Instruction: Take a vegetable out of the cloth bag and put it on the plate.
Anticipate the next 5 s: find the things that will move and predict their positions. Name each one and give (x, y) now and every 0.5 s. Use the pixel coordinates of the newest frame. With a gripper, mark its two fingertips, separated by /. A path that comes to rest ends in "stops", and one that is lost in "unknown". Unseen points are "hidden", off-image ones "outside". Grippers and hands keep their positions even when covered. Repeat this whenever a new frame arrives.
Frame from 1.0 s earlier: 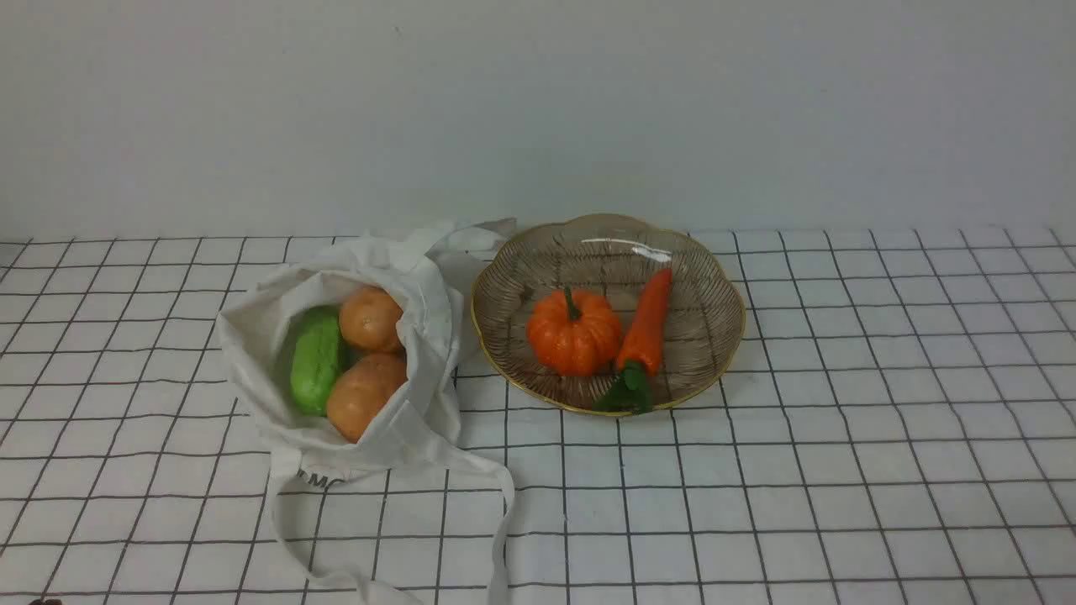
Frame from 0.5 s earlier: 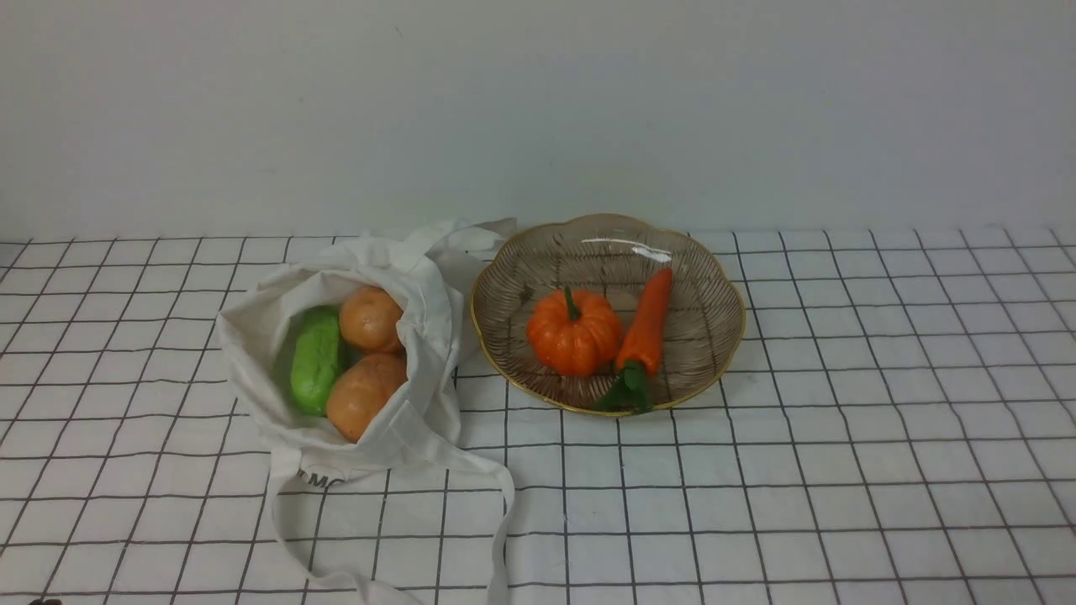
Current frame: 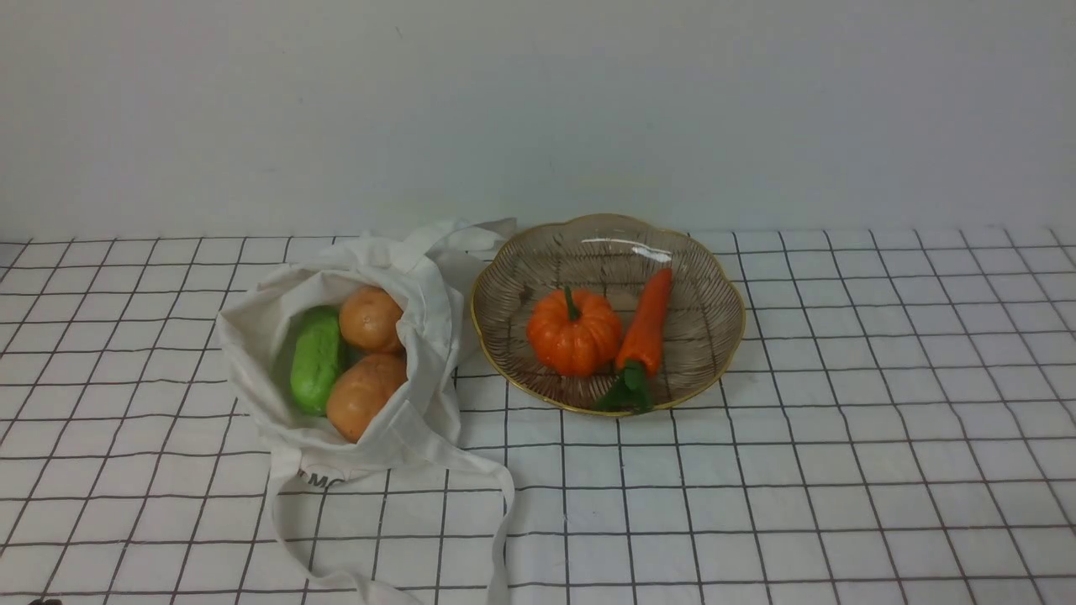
brown potato: (366, 397) (366, 397) (366, 397) (366, 397) (366, 397) (366, 397) (362, 401) (357, 409) (306, 337) (361, 292) (495, 278)
robot's left gripper: outside outside outside (123, 576)/(123, 576) (158, 425)/(158, 425) (268, 357)/(279, 355) (327, 381)/(391, 391) (336, 400)/(393, 411) (255, 334)/(324, 345) (409, 282)/(478, 292) (578, 264)/(636, 278)

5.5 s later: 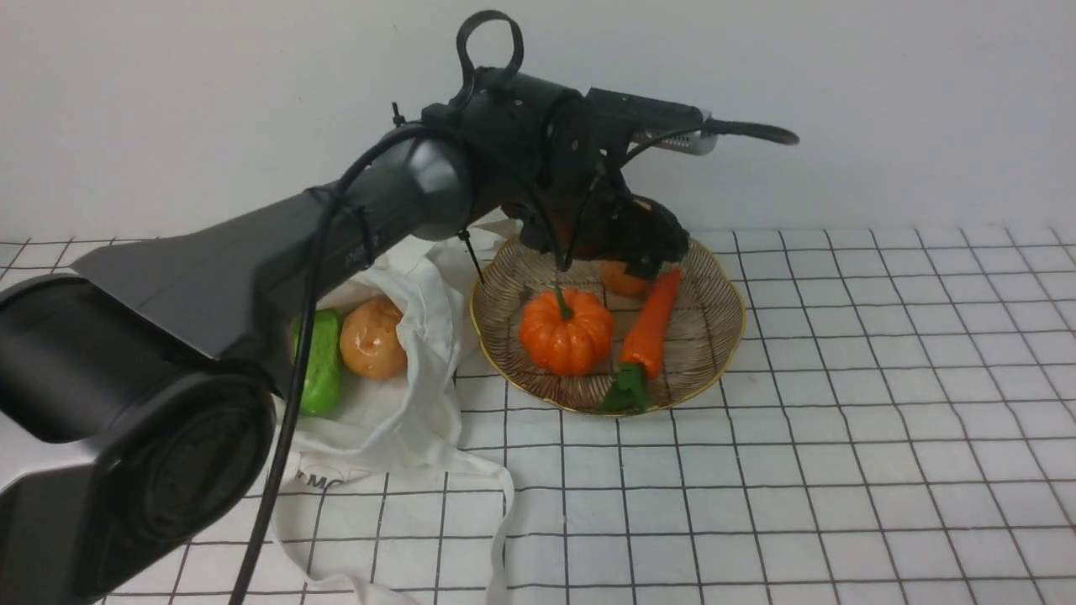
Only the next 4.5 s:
robot's left gripper: (584, 245)/(650, 261) (513, 43)/(514, 44) (322, 273)/(322, 273) (205, 454)/(205, 454) (206, 497)/(206, 497) (78, 513)/(78, 513) outside outside stops

